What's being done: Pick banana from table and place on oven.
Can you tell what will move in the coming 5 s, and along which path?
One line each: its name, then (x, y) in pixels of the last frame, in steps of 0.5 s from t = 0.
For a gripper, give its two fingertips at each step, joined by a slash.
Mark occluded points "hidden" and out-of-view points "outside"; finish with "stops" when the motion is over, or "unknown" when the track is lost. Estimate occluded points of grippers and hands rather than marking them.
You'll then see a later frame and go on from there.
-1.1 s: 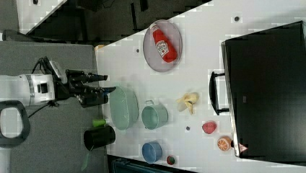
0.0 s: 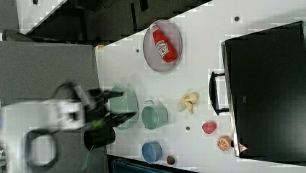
peeled toy banana: (188, 101) (189, 102) (189, 102) (190, 102) (185, 98) (164, 98) (125, 107) (179, 112) (232, 116) (251, 109) (242, 95)
black robot gripper: (123, 94)/(135, 114) (144, 94)/(155, 112) (165, 95)/(176, 110) (186, 96)/(196, 108) (183, 93)/(191, 101) (164, 93)/(171, 99) (125, 102)/(133, 109) (179, 107)/(188, 115) (233, 113)/(242, 121) (251, 105)/(264, 118) (227, 90)/(247, 110)

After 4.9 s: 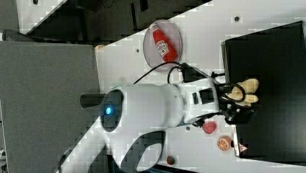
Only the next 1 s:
black robot gripper: (239, 89)/(258, 109) (184, 92)/(204, 110) (121, 91)/(136, 109)

